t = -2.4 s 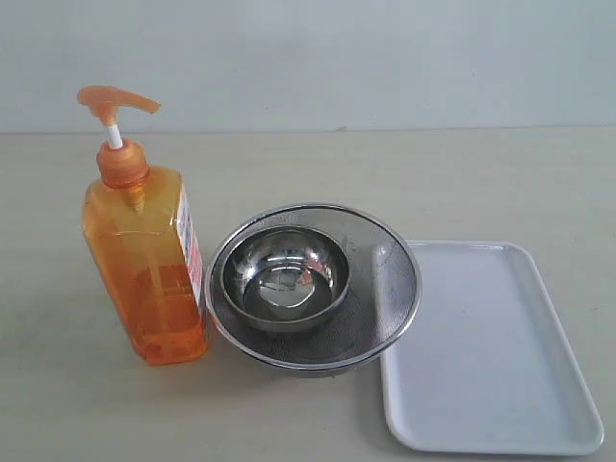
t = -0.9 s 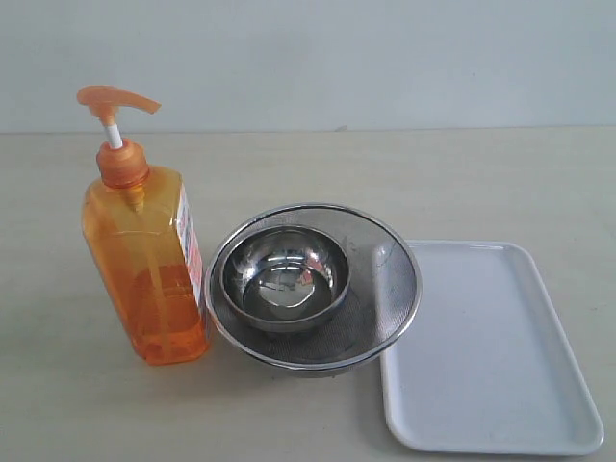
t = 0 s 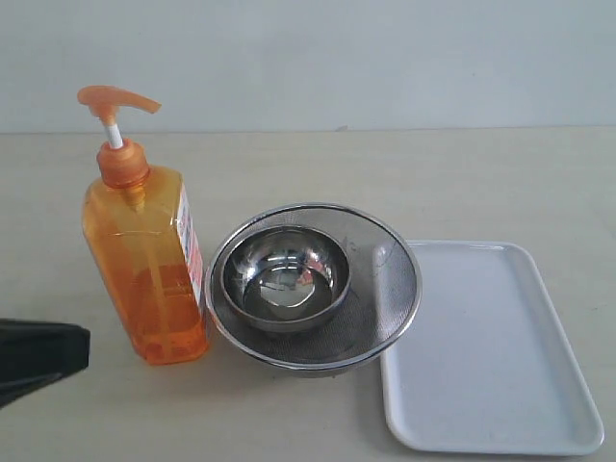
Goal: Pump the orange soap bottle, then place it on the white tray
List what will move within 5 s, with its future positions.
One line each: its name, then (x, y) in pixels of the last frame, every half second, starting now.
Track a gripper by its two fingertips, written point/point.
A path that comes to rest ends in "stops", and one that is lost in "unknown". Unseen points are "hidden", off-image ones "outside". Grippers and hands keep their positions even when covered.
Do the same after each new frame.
robot's left gripper: (80, 337)/(84, 339) (89, 260)/(93, 261) (140, 307)/(144, 309) (174, 313)/(178, 316) (120, 275)/(124, 277) (94, 276)/(179, 307) (67, 258)/(163, 269) (66, 261)/(167, 267) (96, 239)/(196, 281) (75, 220)/(182, 249) (83, 209)/(192, 233)

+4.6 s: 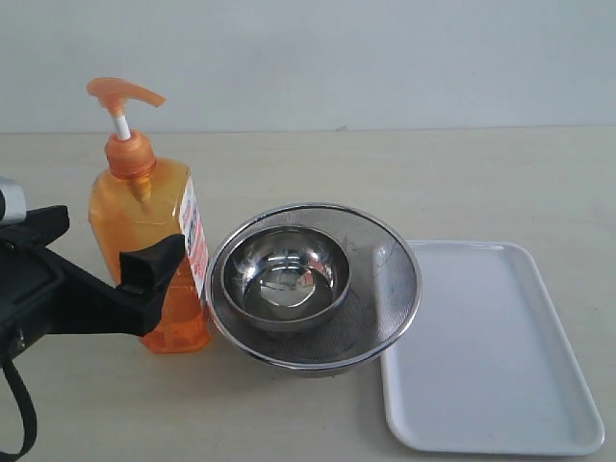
orange soap pump bottle: (150, 237) (151, 237) (152, 233) (152, 233) (155, 232) (155, 230) (142, 227) (138, 232) (150, 222) (171, 218) (178, 218)
robot's left gripper: (69, 214)/(178, 242) (94, 204)/(202, 228) (94, 189)/(200, 207) (97, 186)/(202, 205) (123, 182)/(198, 195) (124, 181)/(198, 197) (109, 180)/(185, 200) (105, 191)/(171, 225) (130, 186)/(197, 215) (153, 179)/(217, 210) (159, 178)/(221, 210)
robot's right gripper: outside outside outside outside outside outside outside outside outside outside (451, 19)/(451, 19)

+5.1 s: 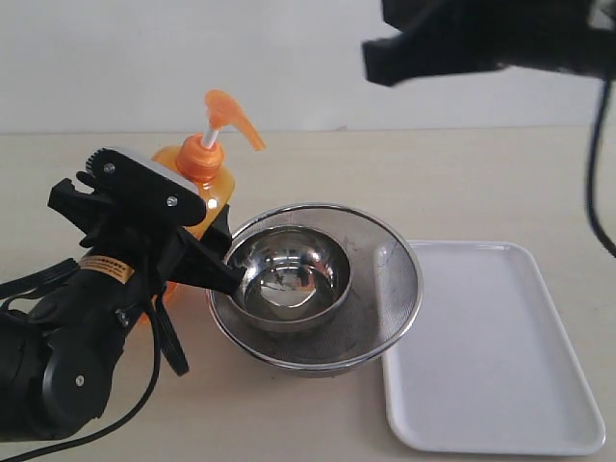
robot's left gripper: (159, 178)/(221, 210) (166, 173)/(228, 205) (164, 169)/(225, 201) (161, 169)/(223, 200) (161, 169)/(223, 199) (170, 169)/(231, 200) (170, 169)/(231, 201) (167, 169)/(228, 201) (168, 169)/(228, 201) (168, 169)/(228, 201) (174, 170)/(234, 202)
robot's right gripper: outside (268, 23)/(268, 23) (204, 57)/(204, 57) (219, 61)/(219, 61) (246, 72)/(246, 72) (238, 71)/(238, 71) (224, 85)/(224, 85) (224, 94)/(224, 94) (224, 95)/(224, 95) (225, 95)/(225, 95) (222, 40)/(222, 40)

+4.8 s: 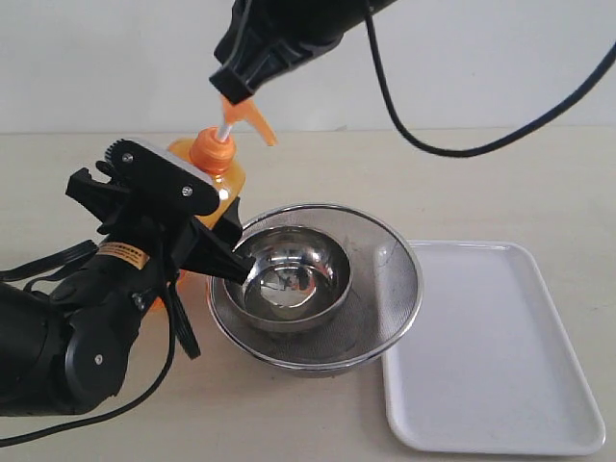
orange soap pump bottle: (187, 211) (186, 211) (184, 211) (183, 211) (183, 211) (183, 211) (186, 211) (170, 208) (234, 185) (355, 150) (476, 115)
robot's left gripper: (173, 169)/(233, 202) (174, 170)/(234, 202) (171, 170)/(231, 202) (171, 170)/(231, 203) (172, 170)/(231, 203) (171, 170)/(231, 203) (175, 171)/(234, 204) (154, 168)/(217, 197) (112, 122)/(187, 148) outside/(282, 19) (450, 41)/(546, 83)
robot's right gripper: (223, 49)/(223, 49) (223, 86)/(223, 86) (223, 96)/(223, 96) (223, 96)/(223, 96) (222, 96)/(222, 96) (222, 96)/(222, 96) (271, 47)/(271, 47) outside outside outside outside

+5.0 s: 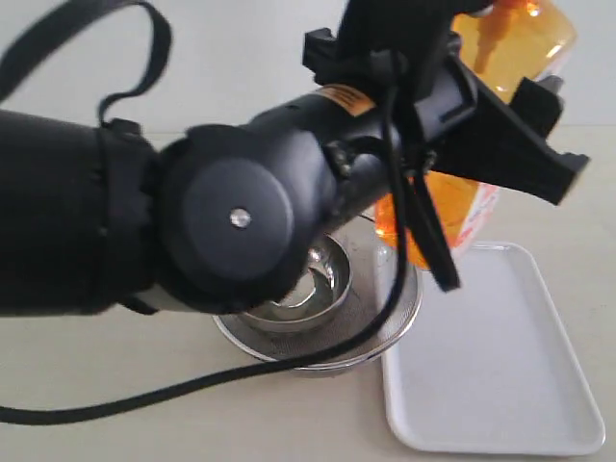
orange soap pump bottle: (476, 115) (510, 181) (537, 237) (534, 251) (531, 260) (529, 261) stops
robot's left gripper: (450, 41)/(546, 83) (518, 124)/(609, 165) (514, 191)/(595, 235) (518, 193)/(603, 238) (515, 162)/outside (546, 126)/outside (564, 143)/outside (558, 258)/outside (592, 349)/(600, 361) (463, 257)/(467, 262) (389, 170)/(392, 173)

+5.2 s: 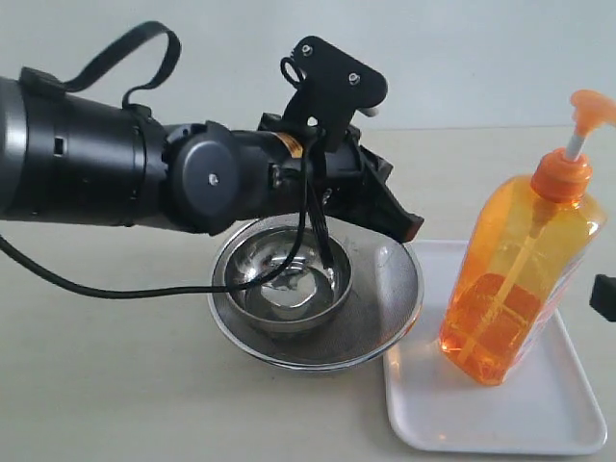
robot's left gripper: (386, 168)/(389, 171) (460, 204)/(464, 208) (469, 216)/(473, 219) (476, 237)/(480, 241) (468, 251)/(472, 255) (493, 268)/(498, 272) (464, 241)/(468, 245) (394, 149)/(398, 152) (381, 128)/(386, 132) stops
robot's right gripper: outside (593, 250)/(593, 250) (583, 232)/(583, 232) (584, 231)/(584, 231) (583, 232)/(583, 232) (586, 230)/(586, 230) outside outside outside outside outside

